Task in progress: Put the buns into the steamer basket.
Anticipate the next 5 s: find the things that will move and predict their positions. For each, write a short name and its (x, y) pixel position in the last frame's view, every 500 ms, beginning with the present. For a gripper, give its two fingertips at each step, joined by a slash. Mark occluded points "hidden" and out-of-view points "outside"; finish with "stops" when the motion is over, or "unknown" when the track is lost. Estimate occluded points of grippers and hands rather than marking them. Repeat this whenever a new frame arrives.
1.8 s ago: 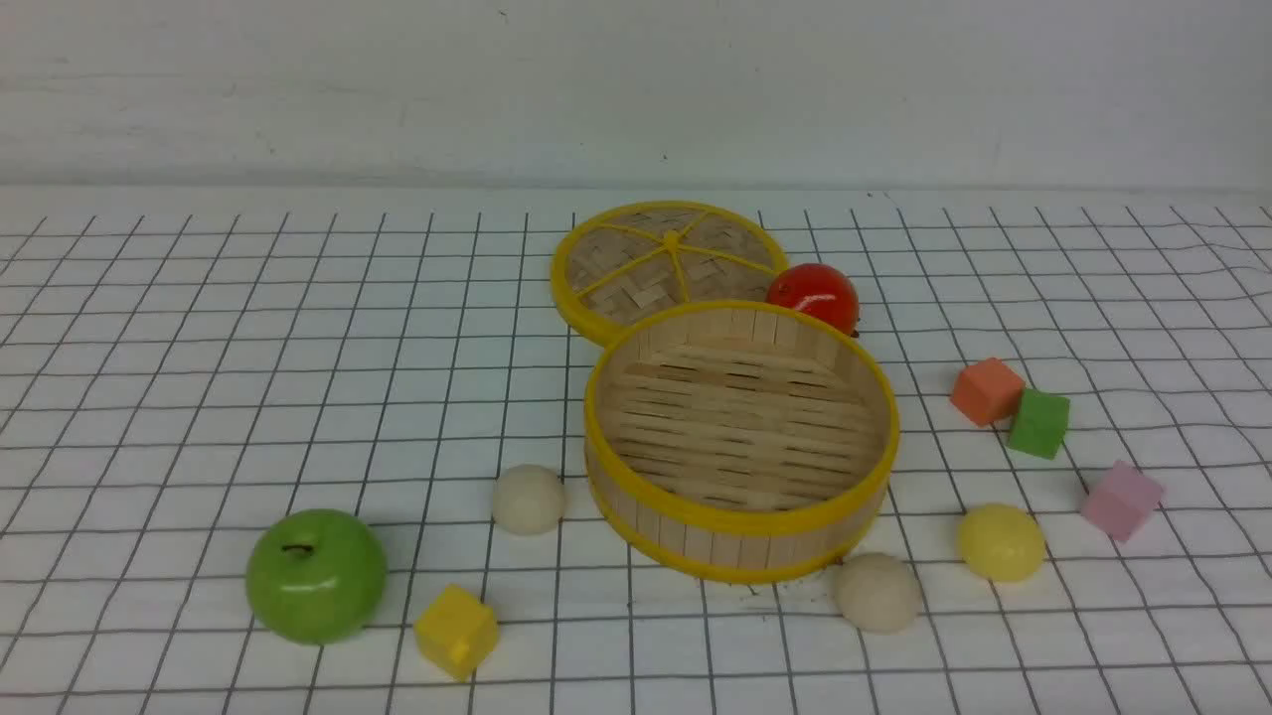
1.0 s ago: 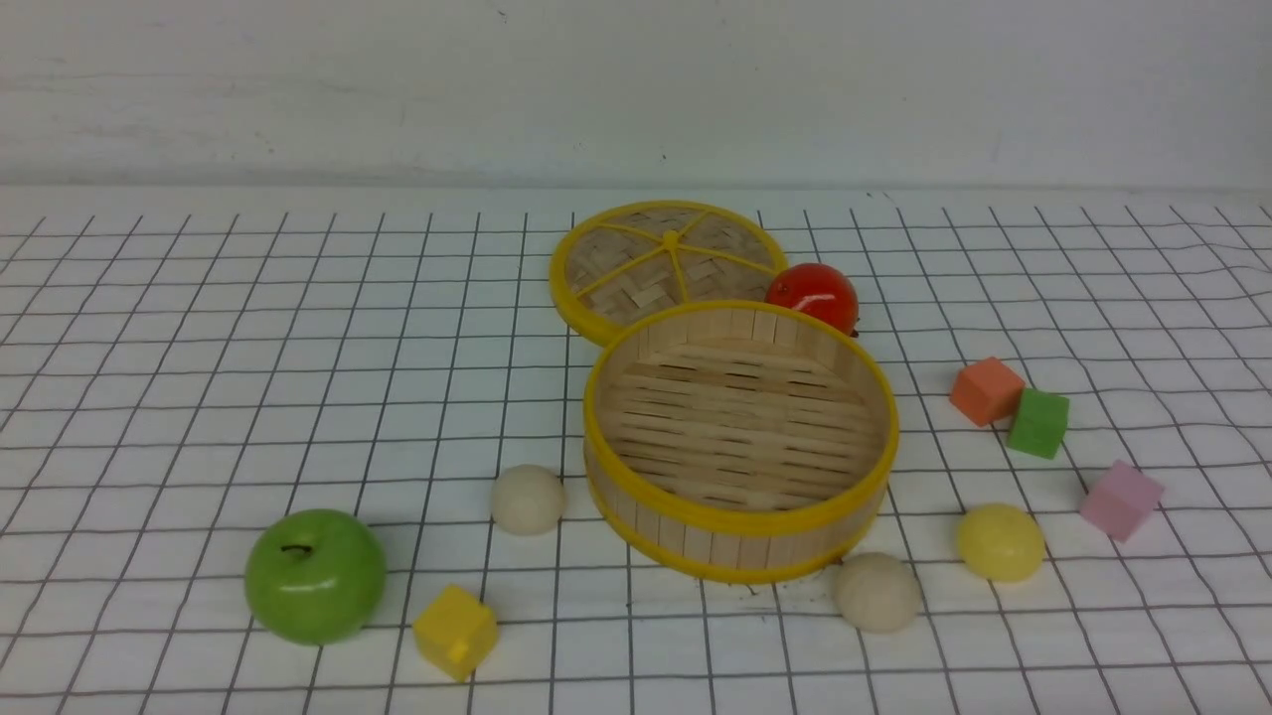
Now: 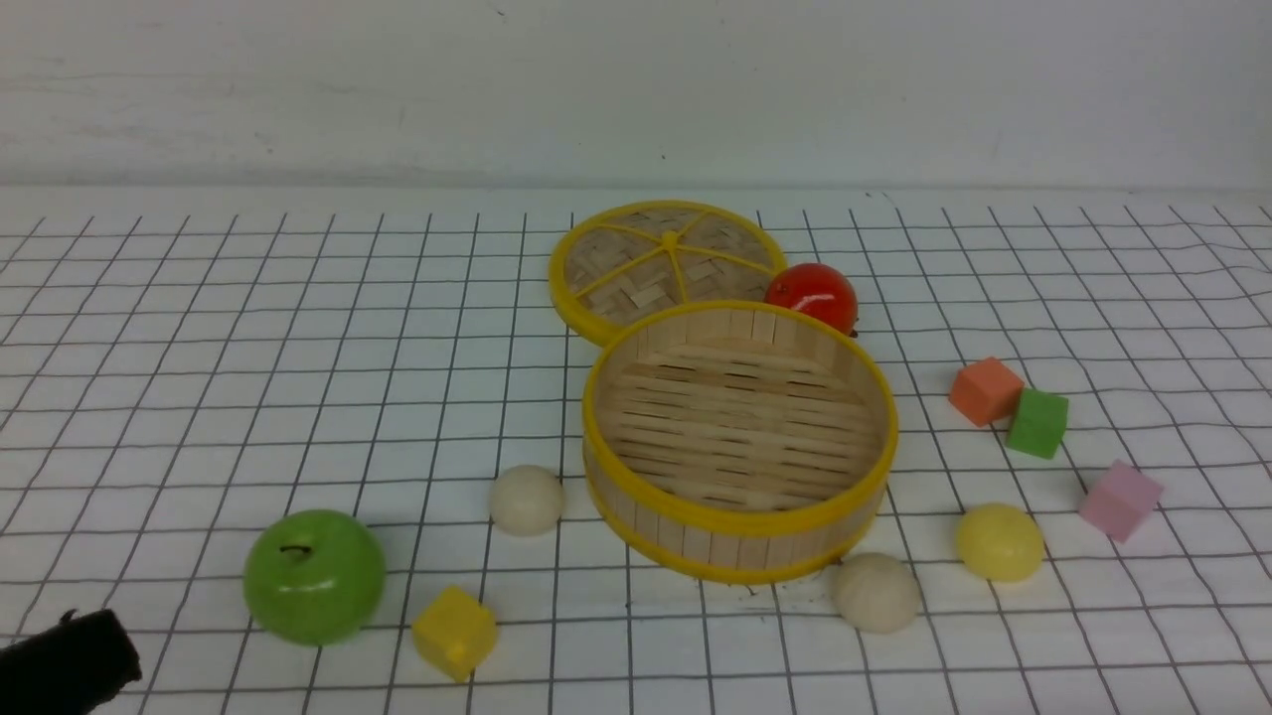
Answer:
white bun: (527, 498) (527, 498) (527, 498) (526, 498) (526, 498) (525, 498) (628, 401) (660, 394) (659, 415) stops
robot's left gripper: (97, 643)/(98, 643) (312, 537)/(312, 537) (515, 483)/(523, 485) (523, 461)/(559, 473) (524, 469)/(548, 478) (533, 474)/(534, 475) (603, 349)/(603, 349) (657, 396)/(668, 402) (605, 273)/(648, 282) (318, 460)/(318, 460) (115, 685)/(115, 685)

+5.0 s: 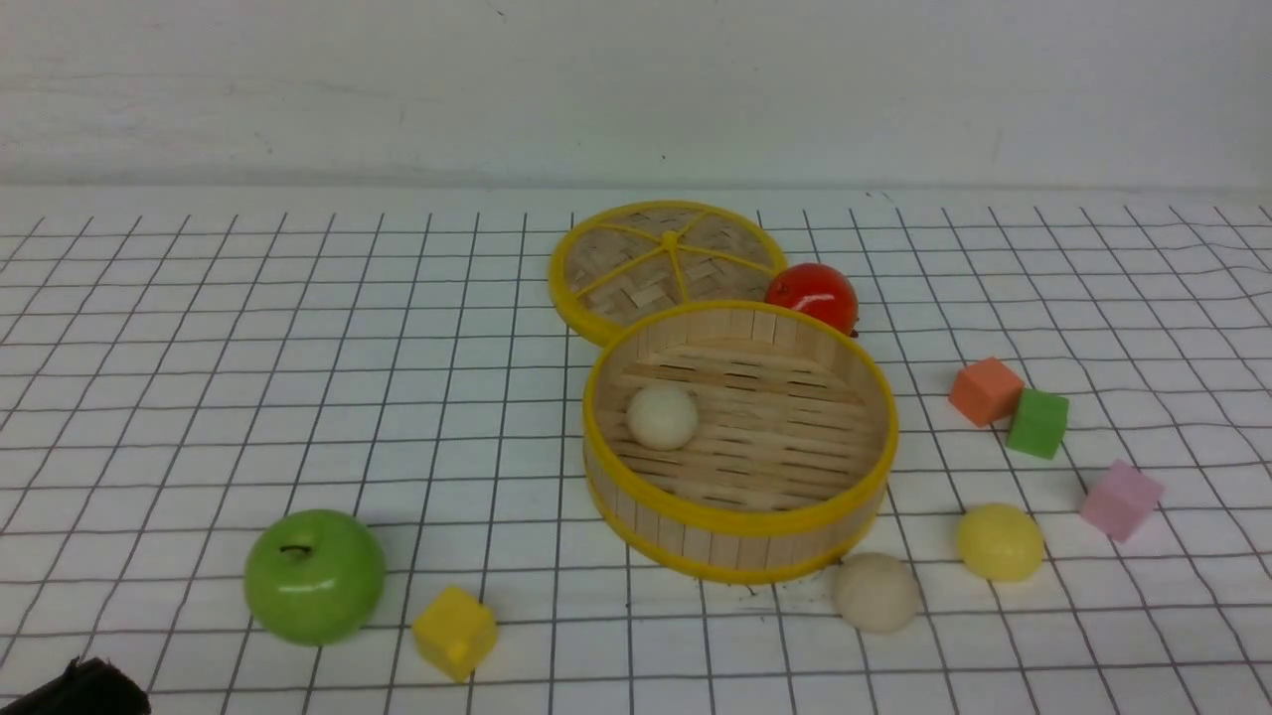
white bun: (877, 592) (877, 592) (877, 592) (877, 592) (854, 558) (817, 502) (787, 455) stops
yellow bun: (1000, 542) (1000, 542) (1000, 542) (1000, 542) (1000, 542) (1000, 542) (1000, 542) (1000, 542) (1000, 542) (1000, 542) (907, 394)
robot's left gripper: (115, 685)/(115, 685) outside outside outside stops
robot's right gripper: outside (1122, 551)/(1126, 551) (914, 570)/(955, 561) (853, 567)/(901, 559) (870, 570)/(881, 568) (844, 400)/(849, 398) (767, 431)/(811, 422) (972, 471)/(1039, 465) (970, 507)/(1025, 505) (981, 511)/(1003, 510) (943, 385)/(946, 385)

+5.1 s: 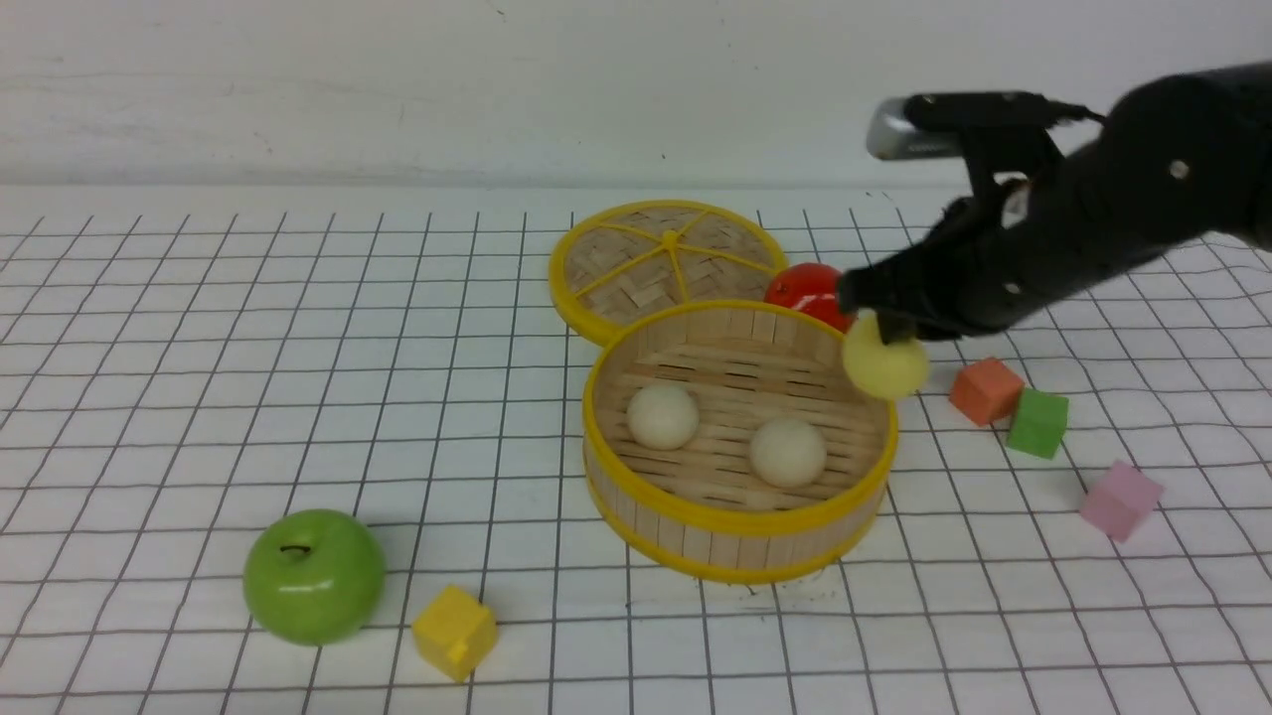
yellow bun: (884, 357) (753, 363) stops
robot's right gripper: (887, 326)/(891, 325) (748, 339)/(768, 338) (837, 306)/(892, 300) (1155, 504)/(1155, 504) outside outside outside stops

